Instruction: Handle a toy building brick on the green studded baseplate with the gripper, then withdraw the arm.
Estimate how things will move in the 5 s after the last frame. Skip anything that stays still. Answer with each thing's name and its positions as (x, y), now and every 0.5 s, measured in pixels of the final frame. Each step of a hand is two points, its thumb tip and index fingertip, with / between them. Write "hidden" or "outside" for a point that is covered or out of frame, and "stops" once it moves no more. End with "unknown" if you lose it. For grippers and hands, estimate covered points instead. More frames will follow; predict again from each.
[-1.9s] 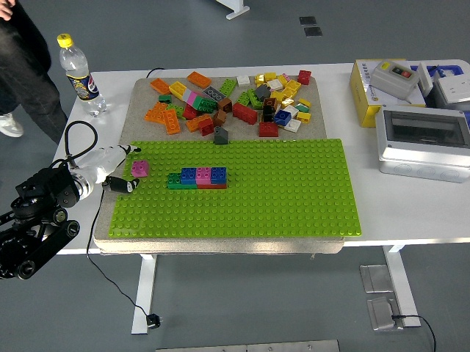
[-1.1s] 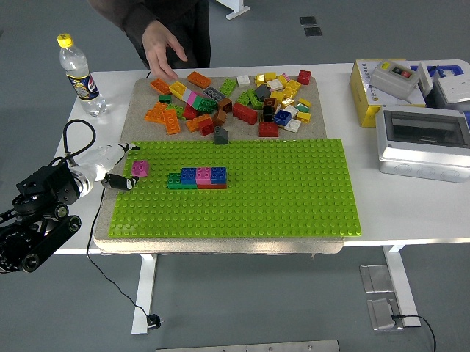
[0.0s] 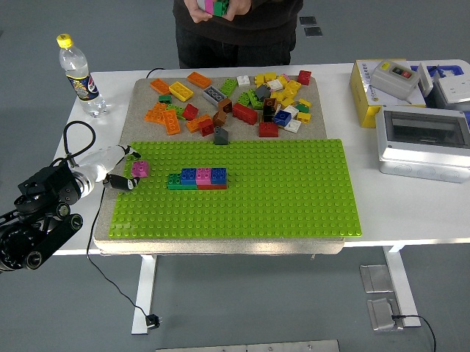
pink square brick: (140, 169) (140, 169) (140, 170) (140, 167) (142, 160) (159, 164) (168, 173) (170, 175) (173, 175) stops
long dark green brick: (220, 7) (244, 70) (234, 78) (251, 82) (245, 132) (245, 132) (233, 134) (174, 145) (141, 150) (144, 148) (145, 145)
pink square brick: (209, 6) (188, 42) (205, 104) (213, 110) stops
light gray brick: (201, 4) (178, 37) (189, 71) (195, 47) (190, 78) (191, 96) stops
brown square brick: (220, 118) (220, 118) (220, 118) (219, 116) (217, 108) (218, 76) (237, 68) (243, 62) (248, 58) stops
white and black robot hand: (139, 177)/(140, 156) (140, 179)/(140, 161) (141, 176)/(141, 162) (141, 173)/(141, 159) (143, 166)/(143, 151) (161, 171)/(160, 155) (169, 181)/(168, 164) (172, 182)/(170, 165) (175, 183)/(173, 166) stops
human hand on the left: (211, 15)/(204, 18) (196, 32)/(187, 54) (202, 76)/(192, 94) (208, 46)/(200, 62) (202, 80)/(188, 94) (204, 75)/(194, 89) (209, 93)/(205, 104) (154, 132)/(162, 139) (124, 156)/(138, 158) (124, 153)/(139, 155) (140, 148)/(141, 158)
human hand on the right: (225, 15)/(230, 19) (236, 62)/(252, 80) (233, 73)/(243, 86) (247, 79)/(253, 89) (212, 99)/(220, 113) (217, 69)/(220, 78) (235, 63)/(237, 76) (240, 58)/(244, 70) (244, 55)/(248, 66) stops

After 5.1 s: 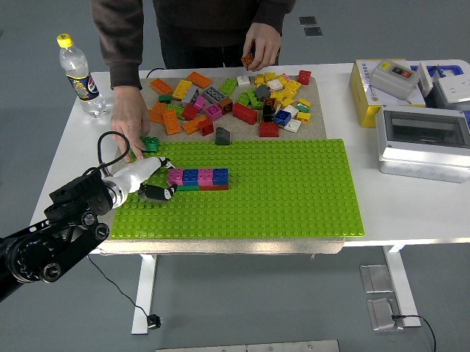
long dark green brick: (145, 144) (146, 146) (148, 148) (148, 154) stops
brown square brick: (248, 61) (248, 61) (251, 59) (260, 57) (246, 74) (249, 105) (253, 112) stops
white and black robot hand: (176, 185)/(175, 168) (176, 185)/(175, 168) (175, 186)/(177, 167) (174, 187)/(178, 164) (173, 181)/(169, 153) (173, 172)/(164, 150) (183, 182)/(171, 169) (185, 184)/(172, 172) (188, 186)/(175, 174) stops
human hand on the left: (144, 147)/(142, 159) (145, 151)/(141, 160) (137, 156)/(143, 157) (138, 142)/(144, 144) (159, 51)/(142, 64) (140, 7)/(133, 13) outside outside outside outside outside
human hand on the right: (244, 57)/(249, 69) (244, 58)/(249, 69) (247, 55)/(252, 67) (256, 52)/(261, 64) (240, 61)/(242, 72) (201, 61)/(207, 67) (107, 48)/(117, 47) outside outside outside outside

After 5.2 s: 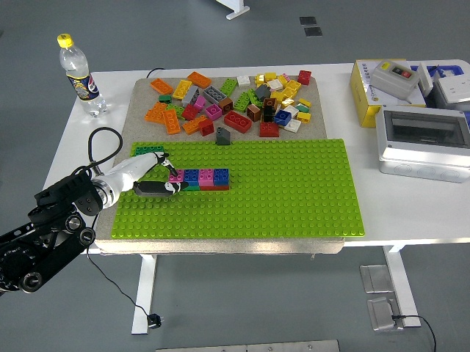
white and black robot hand: (188, 184)/(177, 175) (185, 175)/(174, 166) (181, 168)/(170, 157) (169, 159)/(159, 146) (152, 158)/(141, 144) (141, 158)/(131, 144) (138, 155)/(128, 141) (137, 153)/(127, 138) (129, 175)/(120, 160) (123, 168)/(113, 153) (117, 165)/(108, 150)

